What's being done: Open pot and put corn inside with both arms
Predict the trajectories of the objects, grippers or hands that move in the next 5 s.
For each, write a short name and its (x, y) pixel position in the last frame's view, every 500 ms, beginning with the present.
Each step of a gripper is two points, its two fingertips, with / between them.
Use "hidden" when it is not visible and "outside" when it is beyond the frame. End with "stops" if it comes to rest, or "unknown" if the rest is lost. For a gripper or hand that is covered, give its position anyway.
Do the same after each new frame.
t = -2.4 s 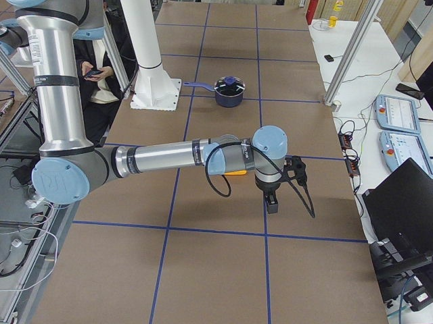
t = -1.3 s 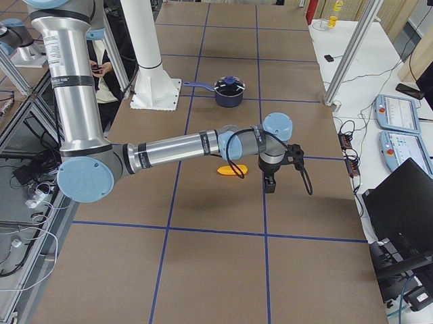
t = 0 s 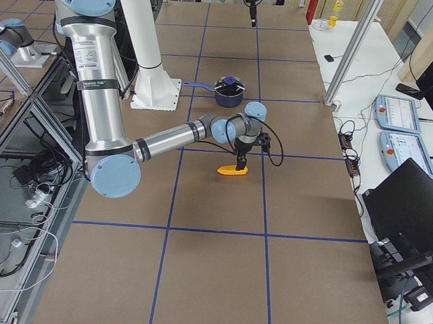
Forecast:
yellow corn cob: (233, 170) (233, 172) (233, 173) (233, 172) (235, 169) (244, 157) (254, 144) (258, 138) (258, 138) (258, 138) (261, 133)
left gripper: (254, 27)/(254, 24) (244, 38)/(244, 35) (239, 44)/(239, 41) (238, 49)/(238, 46) (239, 56)/(239, 53) (236, 67)/(236, 63) (232, 77)/(232, 73) (231, 82)/(231, 79) (231, 83)/(231, 79) (230, 83)/(230, 80) (230, 79)/(230, 75)
right gripper: (239, 171)/(242, 166) (236, 182)/(238, 175) (234, 183)/(236, 176) (234, 179)/(236, 173) (236, 174)/(237, 169) (245, 161)/(246, 157) (254, 149)/(256, 144) (258, 143)/(260, 138) (258, 144)/(260, 139) (258, 144)/(260, 139) (260, 138)/(263, 134)

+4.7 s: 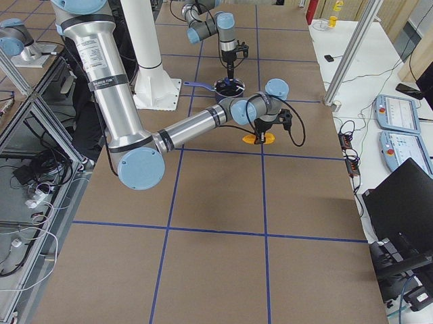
yellow corn cob: (258, 138) (263, 129) (262, 115) (261, 100) (257, 86) (250, 76) (242, 79) (235, 84) (229, 90) (230, 97) (230, 98)
glass lid with blue knob: (229, 85) (229, 79) (236, 66) (241, 54) (244, 47) hidden hidden hidden (239, 41) (237, 41) hidden
left gripper: (230, 83)/(230, 80) (229, 76)/(229, 72) (236, 63)/(236, 60) (241, 52)/(241, 49) (244, 43)/(244, 41) (241, 38)/(241, 36) (240, 38)/(240, 35) (240, 37)/(240, 35) (239, 37)/(239, 35) (239, 38)/(239, 35) (236, 40)/(236, 37)
right gripper: (258, 144)/(260, 139) (262, 134)/(266, 130) (261, 120)/(265, 116) (259, 104)/(262, 101) (254, 90)/(257, 87) (246, 80)/(249, 76) (239, 83)/(241, 79) (232, 88)/(234, 84) (227, 91)/(228, 87) (229, 89)/(231, 83) (239, 86)/(240, 81)

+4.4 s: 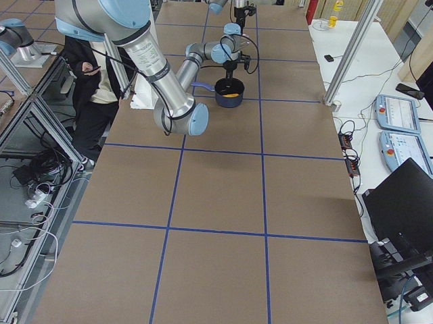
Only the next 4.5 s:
left gripper: (239, 38)/(239, 35) (237, 40)/(237, 37) (235, 41)/(235, 39) (233, 43)/(233, 40) (232, 42)/(234, 40) (232, 39)/(236, 37) (232, 35)/(238, 33) (238, 22)/(244, 20) outside outside
right gripper: (228, 89)/(229, 84) (237, 86)/(239, 81) (246, 84)/(247, 79) (247, 85)/(248, 80) (250, 85)/(251, 81) (254, 85)/(254, 81) (259, 88)/(259, 84) (276, 114)/(278, 110) (277, 143)/(279, 138) (279, 171)/(279, 166)

